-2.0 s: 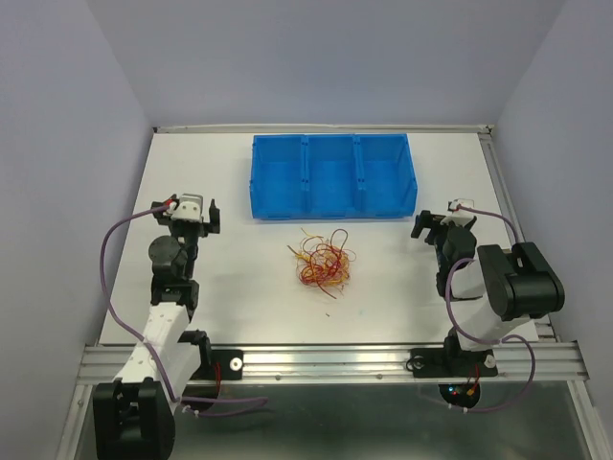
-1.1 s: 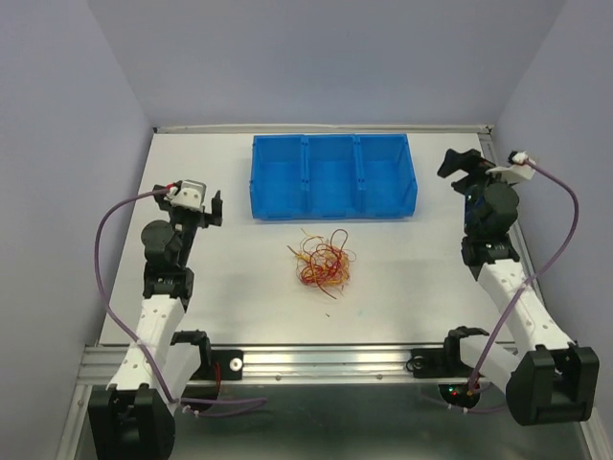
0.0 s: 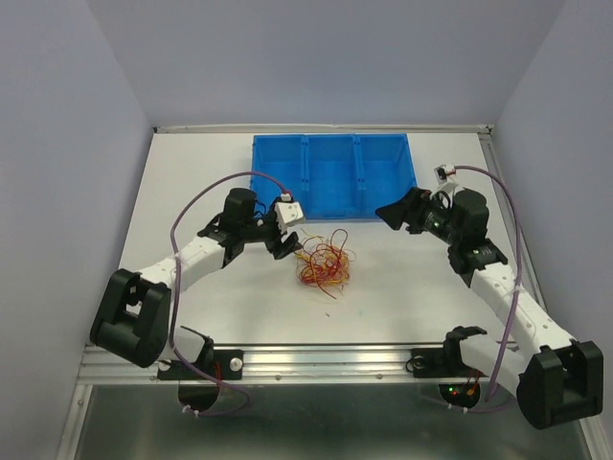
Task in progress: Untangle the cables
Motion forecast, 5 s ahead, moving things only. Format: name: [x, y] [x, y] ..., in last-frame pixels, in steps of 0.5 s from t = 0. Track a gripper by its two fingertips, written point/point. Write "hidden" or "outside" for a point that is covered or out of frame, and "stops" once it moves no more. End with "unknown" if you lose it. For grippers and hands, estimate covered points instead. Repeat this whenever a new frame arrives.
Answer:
yellow cable: [321, 259] [321, 259] [322, 257] [323, 254] [323, 257] [320, 259] [316, 264] [316, 264] [316, 264] [318, 266] [310, 249]
robot's left gripper: [295, 224]/[303, 246] [305, 226]/[308, 234] [308, 228]/[308, 228] [309, 215]/[309, 215] [312, 220]/[312, 220] [305, 211]/[308, 221] [295, 207]/[299, 215] [284, 235]/[288, 254] [285, 238]/[286, 258] [289, 244]/[289, 253] [287, 232]/[287, 232]
robot's right gripper: [375, 210]/[392, 211] [376, 210]/[392, 210] [369, 216]/[387, 216] [330, 244]/[345, 235] [314, 248]/[326, 235] [322, 232]/[322, 232] [311, 224]/[322, 213] [309, 254]/[323, 243] [314, 258]/[323, 250] [320, 256]/[320, 256] [326, 243]/[326, 243]

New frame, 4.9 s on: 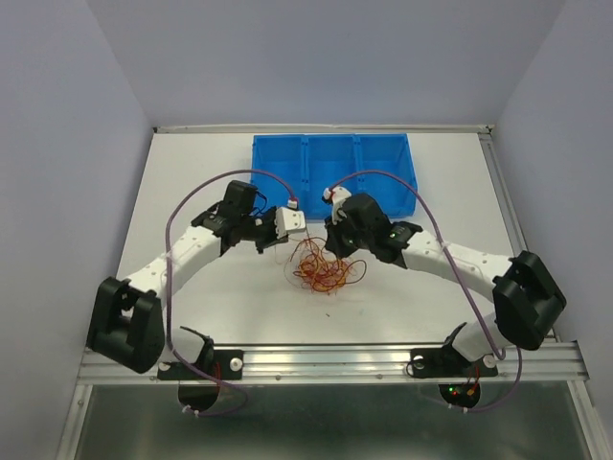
yellow cable: [315, 260] [278, 182] [283, 235] [265, 214] [270, 221] [273, 219] [254, 168] [233, 163] [246, 181] [251, 190] [264, 198]
tangle of red and orange wires: [324, 267] [302, 241] [314, 278] [273, 253] [276, 265] [279, 266] [283, 266] [285, 271] [291, 272] stops
robot's left gripper: [288, 240]/[288, 240] [242, 148]/[242, 148] [238, 162]/[238, 162] [255, 172]/[255, 172] [258, 170]/[258, 170] [261, 165]/[261, 165] [220, 69]/[220, 69] [146, 35]/[146, 35] [180, 76]/[180, 76] [200, 87]/[200, 87] [243, 131]/[243, 131]
robot's right gripper: [324, 247]/[324, 247] [349, 250]/[349, 250] [371, 249]/[378, 248] [321, 244]/[339, 229] [281, 222]/[292, 201] [260, 220]/[263, 211] [262, 242]/[263, 238] [292, 270]/[296, 265] [291, 269]/[303, 248] [268, 249]/[269, 246] [274, 229]/[274, 229]

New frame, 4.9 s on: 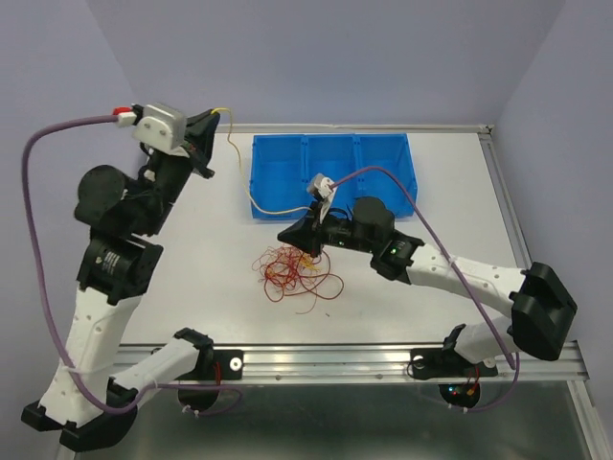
yellow cable: [257, 199] [294, 193] [293, 192] [288, 190] [284, 188] [285, 181] [285, 180] [284, 180] [284, 180] [267, 150] [175, 110]
tangle of red and orange wires: [293, 273] [302, 266] [321, 269] [317, 268] [308, 265] [306, 262] [303, 261] [300, 260] [300, 260] [293, 273] [290, 280]
robot's left gripper: [222, 110]/[222, 110] [275, 185]/[275, 185] [287, 203]/[291, 217] [300, 211]/[303, 236] [306, 212]/[306, 212] [300, 205]/[300, 205] [299, 201]/[299, 201] [299, 204]/[299, 204] [299, 206]/[299, 206] [291, 169]/[291, 169] [202, 70]/[202, 70]
robot's right gripper: [276, 238]/[276, 238] [272, 166]/[272, 166] [268, 147]/[268, 147] [260, 151]/[260, 151] [257, 151]/[257, 151] [305, 203]/[323, 183] [300, 234]/[309, 223] [291, 229]/[300, 216] [286, 216]/[289, 212] [278, 234]/[280, 232] [296, 264]/[298, 261]

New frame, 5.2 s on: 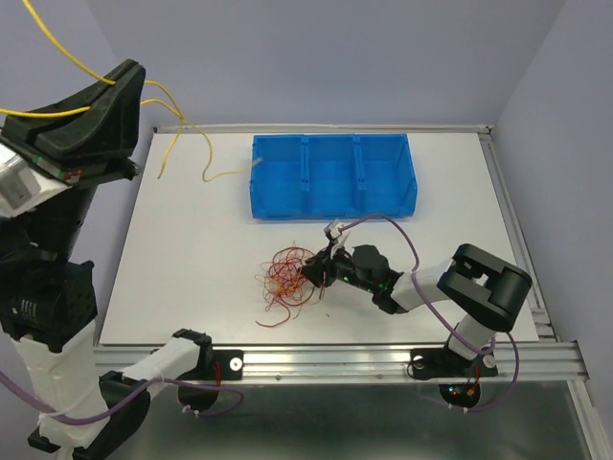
yellow cable: [129, 96] [190, 89] [250, 82] [262, 110] [259, 96] [225, 67] [251, 75] [255, 96] [263, 132] [238, 83] [239, 77]
robot's left gripper: [150, 53]/[150, 53] [227, 59]/[227, 59] [267, 82]/[267, 82] [275, 103]/[275, 103] [272, 87]/[272, 87] [241, 32]/[241, 32] [259, 49]/[259, 49] [274, 97]/[274, 97] [283, 121]/[283, 121] [248, 68]/[248, 68] [259, 59]/[259, 59]
robot's right gripper: [297, 267]/[303, 261] [309, 240]/[327, 226] [333, 232]/[354, 222] [337, 231]/[359, 223] [339, 231]/[360, 223] [339, 231]/[360, 223] [340, 231]/[361, 223] [342, 231]/[362, 224] [342, 233]/[362, 225] [343, 234]/[363, 227] [337, 239]/[358, 233]

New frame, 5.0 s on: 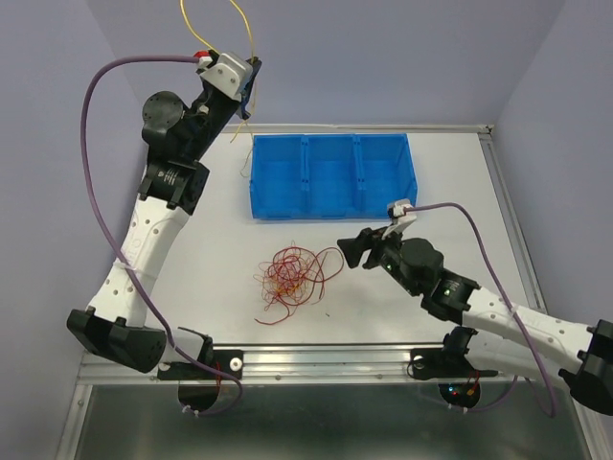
yellow cable: [239, 77] [241, 72] [236, 70] [235, 65] [242, 64] [262, 77] [267, 112] [269, 127] [271, 138] [273, 150] [277, 164]
robot's left gripper: [259, 59]/[259, 59] [260, 56]/[260, 56] [255, 56]/[255, 56] [252, 55]/[252, 55] [253, 52]/[253, 52] [274, 72]/[274, 72] [277, 107]/[277, 107] [280, 115]/[280, 115] [281, 114]/[281, 114] [283, 117]/[283, 117] [292, 153]/[292, 153]
robot's right gripper: [337, 239]/[358, 233] [270, 218]/[294, 198] [232, 181]/[250, 165] [240, 159]/[240, 159] [250, 126]/[250, 126] [267, 164]/[267, 164] [270, 178]/[273, 176] [269, 181]/[280, 176] [272, 183]/[289, 177] [289, 148]/[304, 145] [307, 136]/[324, 134]

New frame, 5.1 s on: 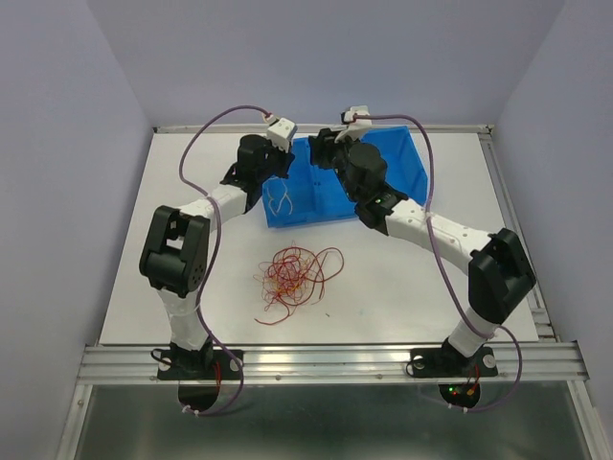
yellow cable: [278, 168] [281, 171] [288, 173] [289, 173] [289, 173] [289, 173] [284, 175] stops
robot's left gripper: [292, 156]/[292, 156] [283, 172]/[289, 176] [265, 159]/[286, 170] [275, 154]/[293, 164] [285, 149]/[299, 157] [291, 160]/[291, 160] [279, 164]/[279, 164] [273, 190]/[273, 190] [274, 182]/[274, 182] [268, 179]/[284, 191] [245, 158]/[269, 172]
robot's right gripper: [310, 135]/[327, 133] [331, 158]/[346, 157] [325, 174]/[344, 173] [321, 179]/[341, 177] [324, 176]/[344, 174] [326, 171]/[347, 170] [327, 171]/[347, 170] [328, 171]/[348, 169] [328, 169]/[348, 168] [318, 179]/[342, 176] [312, 190]/[330, 188]

